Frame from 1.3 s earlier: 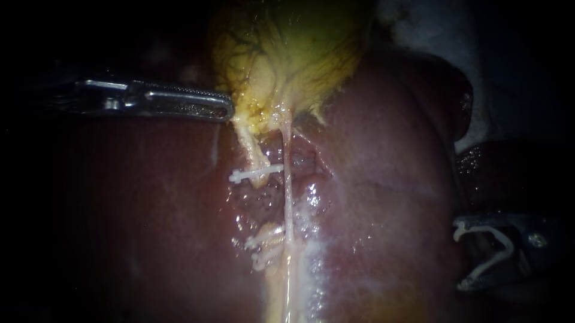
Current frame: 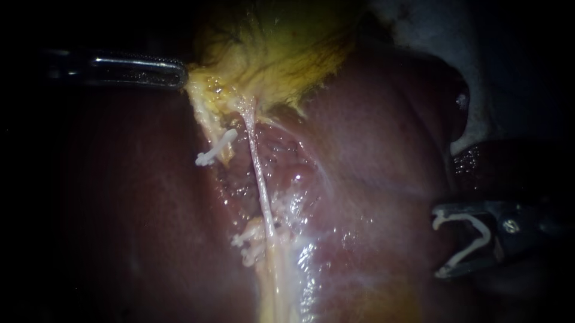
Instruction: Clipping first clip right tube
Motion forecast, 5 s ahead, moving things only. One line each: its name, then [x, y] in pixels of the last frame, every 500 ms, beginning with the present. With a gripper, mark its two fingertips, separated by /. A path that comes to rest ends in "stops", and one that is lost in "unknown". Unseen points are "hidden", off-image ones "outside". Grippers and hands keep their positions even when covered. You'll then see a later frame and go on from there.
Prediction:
white surgical clip: [462, 240] [426, 237] [390, 234] [360, 228] [335, 219] [310, 210] [292, 208] [279, 211] [270, 217] [264, 226] [258, 235]
right gripper: [434, 211]/[437, 275] [396, 210]/[401, 273] [358, 209]/[365, 270] [330, 205]/[337, 263] [307, 199]/[312, 253] [285, 192]/[288, 243] [267, 192]/[272, 239] [254, 196]/[260, 241] [244, 209]/[250, 246] [236, 227]/[242, 253] [229, 244]/[234, 261]

